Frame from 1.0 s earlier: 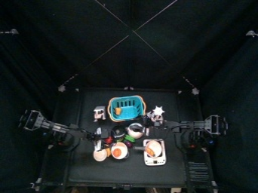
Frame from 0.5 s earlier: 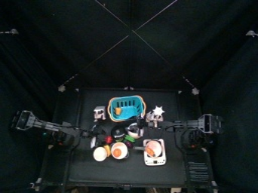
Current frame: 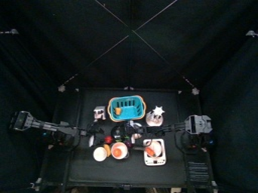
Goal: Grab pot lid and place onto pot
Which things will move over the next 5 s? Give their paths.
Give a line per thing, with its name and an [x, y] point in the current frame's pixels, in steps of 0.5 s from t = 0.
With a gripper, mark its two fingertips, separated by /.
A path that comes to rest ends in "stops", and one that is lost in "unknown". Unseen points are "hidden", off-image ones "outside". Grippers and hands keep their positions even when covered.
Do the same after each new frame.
dark transparent pot lid: [118, 133] [118, 133] [118, 133] [118, 133] [118, 133] [118, 133] [118, 134] [118, 135] [119, 143] [119, 149] [119, 150]
robot's right gripper: [119, 139]/[119, 129] [117, 137]/[118, 128] [116, 137]/[118, 129] [117, 136]/[118, 129] [117, 135]/[118, 129] [117, 136]/[118, 130] [118, 134]/[118, 128] [119, 141]/[118, 134] [121, 150]/[120, 144] [120, 154]/[119, 147] [120, 154]/[119, 148]

